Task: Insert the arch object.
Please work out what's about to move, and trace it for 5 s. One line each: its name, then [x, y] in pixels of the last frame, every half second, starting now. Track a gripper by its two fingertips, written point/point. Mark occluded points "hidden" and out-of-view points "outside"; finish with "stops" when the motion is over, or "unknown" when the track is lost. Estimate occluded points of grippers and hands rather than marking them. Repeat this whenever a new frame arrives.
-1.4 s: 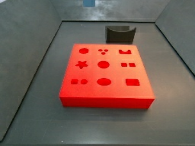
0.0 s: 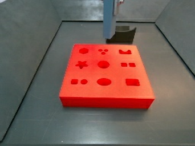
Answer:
blue arch peg: [110, 16] [119, 14] [126, 15] [128, 18] [129, 22] [132, 26] [135, 30] [129, 34] [129, 36] [129, 38] [128, 38]
gripper: [118, 14]/[105, 12] [126, 10]/[114, 8] [136, 11]/[125, 8] [131, 18]/[123, 14] [125, 24]/[120, 18] [136, 26]/[132, 21] [137, 30]/[135, 25] [129, 36]/[128, 30] [130, 36]/[129, 31] [131, 39]/[129, 33] [129, 39]/[128, 34]

